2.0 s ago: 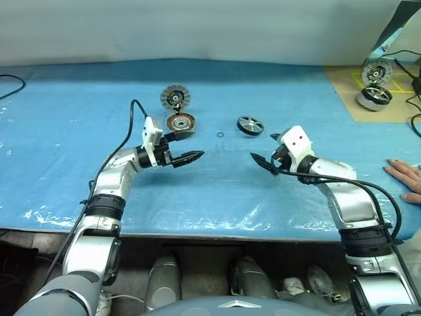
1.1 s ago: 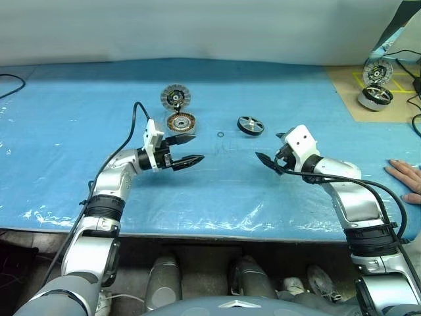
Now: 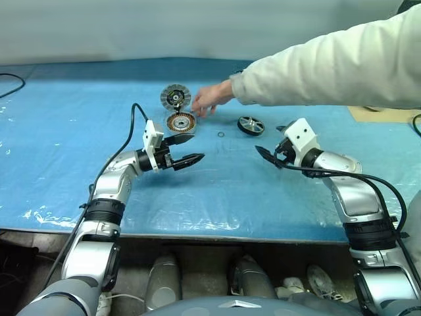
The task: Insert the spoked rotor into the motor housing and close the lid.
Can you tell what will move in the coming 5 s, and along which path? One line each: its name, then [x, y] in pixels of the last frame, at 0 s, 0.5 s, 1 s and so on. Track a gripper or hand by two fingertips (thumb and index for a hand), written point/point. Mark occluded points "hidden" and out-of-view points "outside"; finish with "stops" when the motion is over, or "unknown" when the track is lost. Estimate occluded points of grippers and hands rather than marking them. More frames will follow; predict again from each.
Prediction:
motor housing with copper stator: [181, 124] [180, 124] [178, 124] [185, 134] [196, 145] [201, 147] stops
round grey motor lid: [176, 97] [174, 97] [172, 97] [175, 107] [185, 117] [193, 118] stops
left gripper: [195, 135]/[205, 155] [194, 134]/[205, 153] [173, 129]/[185, 146] [153, 138]/[169, 152] [145, 138]/[162, 151] [158, 136]/[174, 149] [161, 136]/[177, 149] [164, 139]/[180, 152] [165, 140]/[180, 154] stops
right gripper: [276, 128]/[255, 145] [268, 130]/[248, 149] [218, 105]/[205, 130] [191, 112]/[181, 135] [181, 120]/[171, 142] [205, 135]/[199, 160] [209, 143]/[205, 167] [212, 144]/[209, 167] [206, 137]/[201, 160] [202, 136]/[197, 158] [203, 144]/[198, 163]
human hand: [197, 113]/[192, 109] [268, 101]/[264, 95] [388, 165]/[382, 157] [266, 137]/[259, 129] [199, 125]/[191, 118] outside outside outside outside outside outside

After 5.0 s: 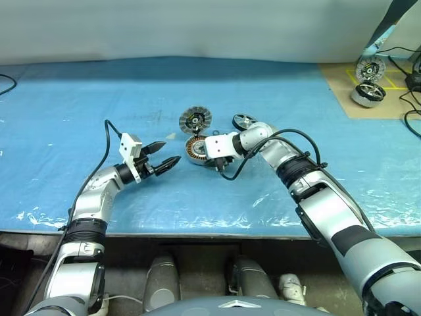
motor housing with copper stator: [201, 151] [194, 156] [188, 162] stops
round grey motor lid: [195, 120] [190, 126] [185, 131] [187, 130] stops
left gripper: [166, 142]/[182, 157] [167, 145]/[182, 159] [168, 147]/[182, 161] [168, 147]/[182, 161] [169, 145]/[183, 159] [173, 142]/[187, 157] [174, 142]/[188, 158] [175, 142]/[189, 158] [176, 143]/[190, 158] [180, 145]/[193, 161] [182, 147]/[193, 164]
right gripper: [203, 144]/[198, 163] [197, 149]/[192, 170] [191, 155]/[187, 176] [193, 159]/[189, 184] [212, 134]/[209, 161] [231, 131]/[213, 149] [224, 132]/[211, 145] [219, 135]/[212, 144] [216, 139]/[212, 145] [214, 143]/[212, 147] [205, 148]/[204, 151]

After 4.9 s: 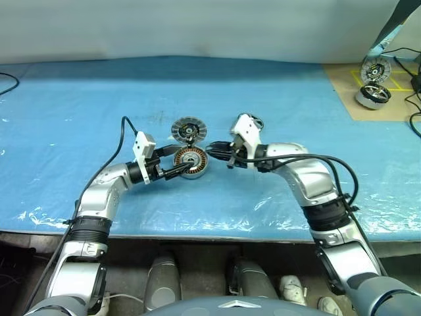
left gripper: [182, 147]/[193, 163] [179, 149]/[191, 167] [176, 152]/[188, 170] stops
right gripper: [207, 147]/[205, 150] [200, 150]/[198, 153] [193, 154]/[192, 157] [189, 156]/[187, 159] [188, 156]/[187, 160] [190, 154]/[188, 161] [194, 151]/[188, 163] [191, 153]/[188, 158] [189, 156]/[188, 159] [187, 158]/[186, 160] [185, 160]/[185, 162]

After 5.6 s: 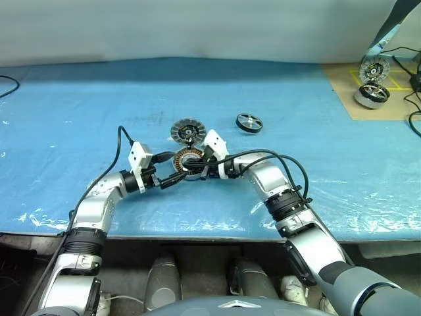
spoked rotor with black rim: [249, 123] [249, 123] [249, 123] [250, 123] [251, 123] [250, 123] [250, 123] [247, 124] [247, 124] [249, 126] [239, 131]
right gripper: [184, 162]/[183, 165] [183, 157]/[182, 159] [184, 154]/[183, 156] [194, 150]/[194, 153] [232, 129]/[229, 132] [238, 124]/[235, 127] [245, 118]/[240, 123] [247, 119]/[243, 122] [246, 122]/[243, 126] [244, 126]/[241, 130] [237, 130]/[234, 135]

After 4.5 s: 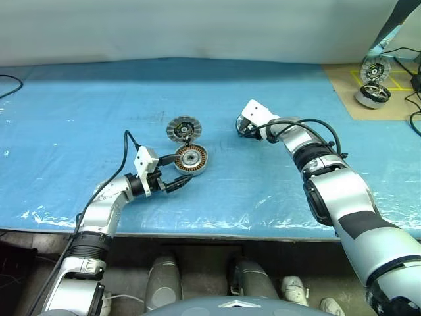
spoked rotor with black rim: [249, 126] [239, 131] [230, 137] [216, 141] [205, 146] [194, 150] [194, 149] [191, 153] [190, 157] stops
left gripper: [181, 155]/[193, 175] [179, 155]/[191, 175] [177, 155]/[189, 174] [176, 155]/[187, 174] [173, 155]/[184, 174] [170, 156]/[182, 174] [170, 156]/[182, 174] [173, 154]/[185, 172] [173, 154]/[185, 172] [172, 154]/[185, 172] [160, 136]/[175, 148]
right gripper: [244, 126]/[241, 130] [237, 130]/[234, 135] [230, 134]/[227, 139] [218, 139]/[215, 143] [207, 144]/[205, 148] [197, 149]/[194, 153] [197, 147]/[194, 151] [202, 146]/[193, 161] [200, 136]/[191, 147] [190, 150]/[187, 155] [192, 152]/[191, 155]

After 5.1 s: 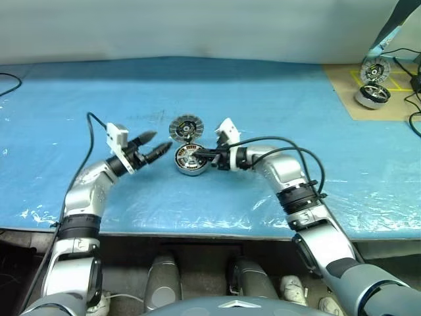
round grey motor lid: [186, 128] [190, 129] [195, 133] [201, 155] [201, 154] [201, 153] [199, 153] [195, 152] stops
left gripper: [157, 132]/[172, 142] [174, 110]/[181, 117] [200, 107]/[198, 110] [210, 153]/[212, 156] [209, 148]/[211, 151] [208, 144]/[210, 147] [191, 141]/[193, 144] [160, 139]/[161, 141] [164, 137]/[166, 139] [166, 138]/[168, 140] [166, 140]/[168, 142]
right gripper: [193, 152]/[192, 155] [218, 148]/[216, 150] [236, 154]/[234, 156] [241, 149]/[240, 151] [242, 142]/[238, 146] [243, 135]/[236, 140] [226, 134]/[214, 147] [200, 132]/[185, 151] [207, 142]/[192, 160] [206, 139]/[191, 159] [198, 141]/[183, 162]

